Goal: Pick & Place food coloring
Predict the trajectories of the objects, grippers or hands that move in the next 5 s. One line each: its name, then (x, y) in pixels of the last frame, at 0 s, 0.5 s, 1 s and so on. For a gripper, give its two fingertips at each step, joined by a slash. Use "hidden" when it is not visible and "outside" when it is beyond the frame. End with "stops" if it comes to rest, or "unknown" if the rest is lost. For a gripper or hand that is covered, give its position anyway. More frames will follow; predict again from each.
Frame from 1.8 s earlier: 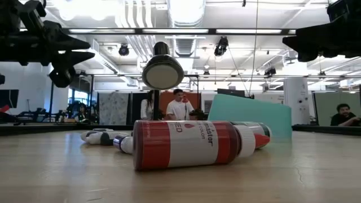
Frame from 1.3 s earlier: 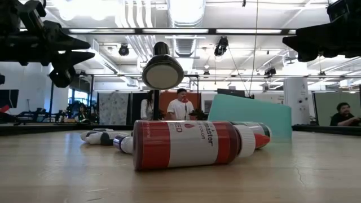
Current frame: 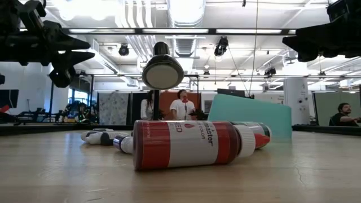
robot's left gripper: (94, 61)/(92, 55) (94, 61)/(92, 55) (94, 61)/(92, 55) (94, 61)/(92, 55) (94, 61)/(93, 55) (97, 52)/(97, 45) (94, 38)/(93, 31) (113, 2)/outside (121, 42)/(123, 35) (137, 76)/(140, 72) (162, 60)/(165, 57)
robot's right gripper: (294, 35)/(282, 41) (294, 35)/(282, 41) (294, 34)/(282, 41) (294, 34)/(282, 41) (294, 33)/(282, 43) (295, 14)/(283, 32) outside (278, 18)/(273, 36) (274, 23)/(270, 42) (269, 55)/(271, 71) (289, 79)/(300, 86)

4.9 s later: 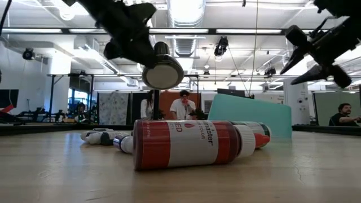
translucent teal plastic bin: (250, 119) (250, 119) (250, 119) (249, 119) (249, 118) (249, 118) (249, 118) (250, 117) (256, 117) (264, 123) (272, 123)
robot's left gripper: (156, 65)/(159, 62) (181, 52)/(185, 50) (207, 51)/(211, 49) (217, 80)/(221, 79) (212, 86)/(216, 85) (212, 82)/(217, 81) (213, 81)/(218, 80) (222, 80)/(227, 78) (229, 94)/(234, 90) (238, 88)/(243, 84) (246, 108)/(252, 104)
robot's right gripper: (282, 76)/(292, 84) (284, 88)/(296, 94) (283, 98)/(296, 103) (277, 100)/(290, 105) (276, 110)/(288, 114) (270, 89)/(281, 94) (260, 98)/(269, 102) (245, 111)/(254, 113) (240, 120)/(249, 122) (253, 124)/(262, 125) (261, 131)/(270, 131)

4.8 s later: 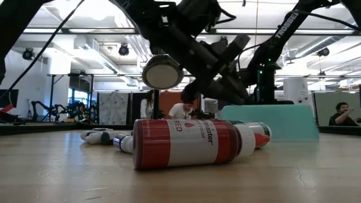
translucent teal plastic bin: (269, 123) (277, 122) (276, 114) (269, 92) (261, 76) (258, 74) (253, 72) (248, 93) (280, 122) stops
robot's left gripper: (243, 107)/(249, 104) (242, 111)/(247, 108) (242, 113)/(248, 110) (239, 116)/(245, 113) (231, 121)/(236, 119) (211, 92)/(216, 91) (185, 83)/(190, 81) (168, 75)/(173, 73) (162, 77)/(166, 75) (155, 73)/(159, 72) (151, 75)/(155, 73)
robot's right gripper: (261, 131)/(270, 131) (252, 117)/(261, 120) (247, 94)/(254, 99) (244, 49)/(250, 59) (253, 19)/(259, 32) (246, 7)/(250, 22) (242, 4)/(247, 20) (215, 1)/(220, 20) (227, 27)/(234, 41) (276, 67)/(278, 69) (264, 76)/(274, 75)

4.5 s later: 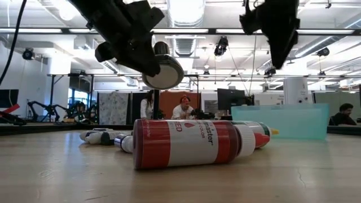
robot's left gripper: (155, 73)/(159, 72) (151, 75)/(155, 73) (123, 84)/(128, 83) (95, 103)/(101, 101) (91, 105)/(97, 103) (92, 106)/(98, 104) (91, 106)/(98, 104) (91, 106)/(98, 104) (92, 105)/(98, 103) (94, 105)/(100, 103) (97, 104)/(102, 102)
robot's right gripper: (276, 67)/(278, 69) (264, 76)/(274, 75) (274, 90)/(283, 89) (278, 115)/(285, 113) (278, 125)/(284, 123) (278, 132)/(285, 130) (278, 134)/(283, 132) (277, 129)/(278, 129) (253, 97)/(255, 98) (257, 83)/(259, 85) (258, 116)/(260, 116)

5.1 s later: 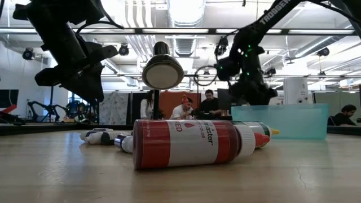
robot's left gripper: (97, 103)/(102, 102) (99, 103)/(104, 101) (101, 102)/(106, 100) (105, 100)/(109, 98) (102, 99)/(106, 96) (100, 98)/(104, 96) (100, 98)/(103, 96) (99, 100)/(103, 97) (104, 97)/(108, 94) (106, 95)/(110, 92) (106, 94)/(110, 92)
robot's right gripper: (261, 120)/(263, 120) (261, 118)/(265, 116) (246, 89)/(246, 90) (261, 80)/(257, 84) (262, 116)/(266, 116) (256, 141)/(264, 137) (256, 142)/(262, 140) (262, 125)/(266, 126) outside outside outside

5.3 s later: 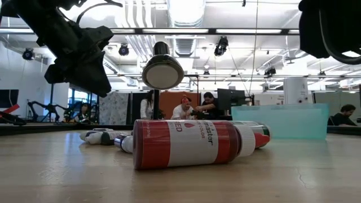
green food coloring bottle: (246, 135) (246, 135) (246, 135) (246, 135) (246, 135) (246, 135) (246, 135) (246, 135) (246, 135) (268, 114) (343, 103)
robot's right gripper: outside outside outside outside outside (322, 109)/(277, 100) (278, 117)/(241, 109) (278, 145)/(244, 137) (272, 149)/(249, 144) (303, 121)/(290, 123) outside

